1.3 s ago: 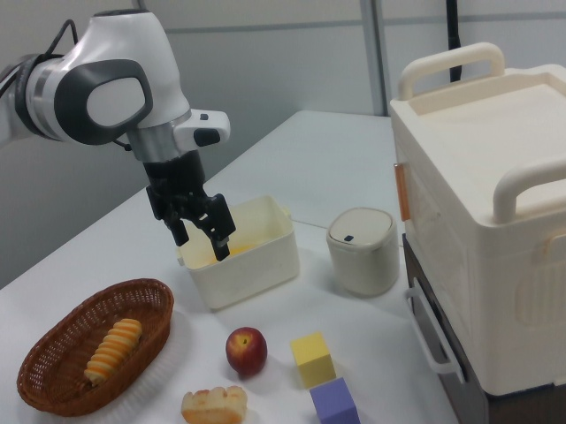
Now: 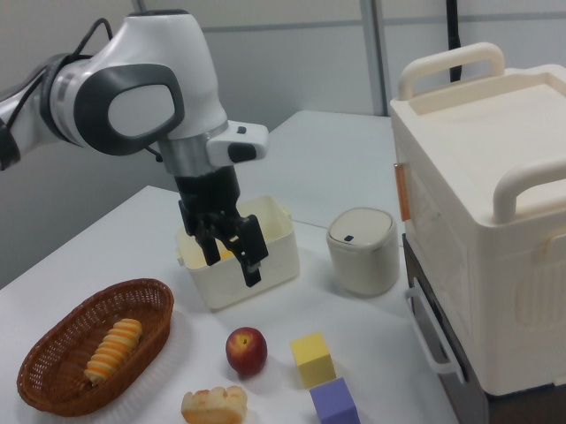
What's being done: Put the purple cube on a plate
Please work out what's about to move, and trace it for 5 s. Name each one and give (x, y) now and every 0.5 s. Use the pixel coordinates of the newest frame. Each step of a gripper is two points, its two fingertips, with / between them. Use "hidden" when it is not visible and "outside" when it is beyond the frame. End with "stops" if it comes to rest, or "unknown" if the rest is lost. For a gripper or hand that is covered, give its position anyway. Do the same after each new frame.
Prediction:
purple cube: (335, 406) (335, 406) (335, 406) (335, 406) (335, 406) (336, 407) (337, 407) (354, 412) (374, 418) (394, 422) hidden
gripper: (252, 281)/(216, 263) (280, 324)/(244, 300) (306, 355)/(273, 327) (324, 407)/(297, 371) outside/(326, 400) outside/(323, 385) (337, 416)/(315, 378) (353, 419)/(335, 389) (379, 409)/(359, 385) outside outside

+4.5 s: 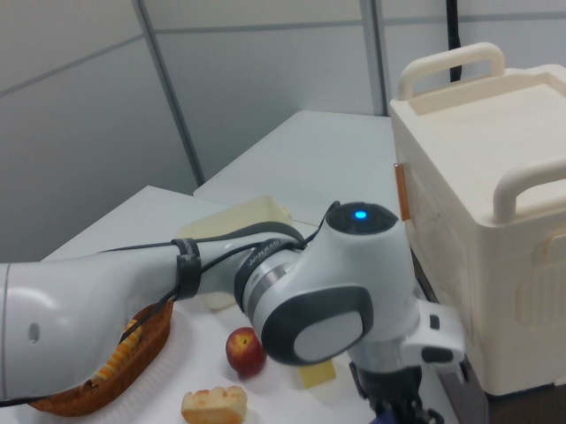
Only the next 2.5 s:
gripper: outside outside outside outside/(386, 408) (283, 309)/(248, 291) (234, 270)/(199, 258)

